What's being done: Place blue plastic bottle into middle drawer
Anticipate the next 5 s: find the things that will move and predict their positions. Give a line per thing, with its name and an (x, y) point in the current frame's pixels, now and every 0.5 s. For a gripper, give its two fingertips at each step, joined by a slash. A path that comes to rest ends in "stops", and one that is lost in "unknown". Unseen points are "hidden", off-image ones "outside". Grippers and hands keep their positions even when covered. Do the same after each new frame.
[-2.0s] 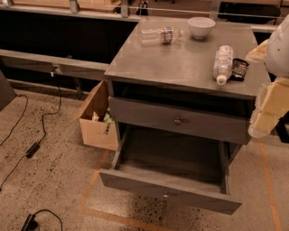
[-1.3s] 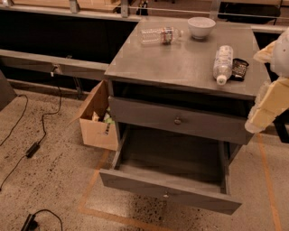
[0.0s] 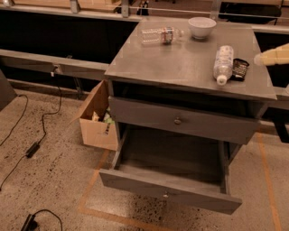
plastic bottle with blue-white label: (223, 65) (223, 65) (223, 65) (223, 65) (223, 65) (223, 65) (223, 65) (223, 65) (223, 65) (227, 66) (233, 67)
robot gripper with yellow fingers: (257, 60)/(287, 59) (253, 55)/(287, 54) (239, 53)/(286, 51) (220, 55)/(278, 52) (203, 59)/(262, 57) (193, 59)/(250, 59) (191, 59)/(247, 60) (199, 60)/(247, 62) (210, 65)/(238, 67) (214, 69)/(237, 67) (221, 68)/(241, 65)

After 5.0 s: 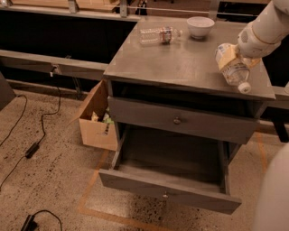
plastic bottle with blue-white label: (233, 67) (248, 70) (259, 89) (258, 111) (244, 125) (229, 140) (208, 157) (183, 170) (176, 172) (177, 168) (180, 163)
robot gripper with yellow fingers: (221, 68)/(241, 65) (236, 72)/(252, 64) (247, 93)/(261, 82) (248, 117)/(261, 103) (234, 132)/(247, 117) (221, 147)/(234, 130) (202, 166)/(211, 146) (178, 180)/(186, 159) (170, 183)/(178, 162) (172, 179)/(179, 158) (175, 174)/(182, 154)

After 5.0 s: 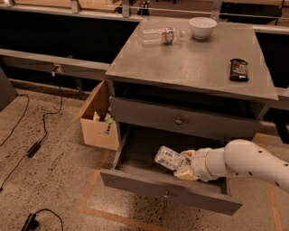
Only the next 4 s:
plastic bottle with blue-white label: (180, 163) (175, 163) (172, 163) (171, 164) (171, 165) (172, 163) (173, 161) (173, 160) (171, 163)
robot gripper with yellow fingers: (175, 174)/(182, 154) (171, 173)/(176, 154) (168, 172)/(172, 153) (167, 173)/(171, 154) (167, 174)/(171, 155) (167, 174)/(173, 153) (168, 174)/(174, 150) (171, 167)/(175, 156) (173, 162)/(173, 158)

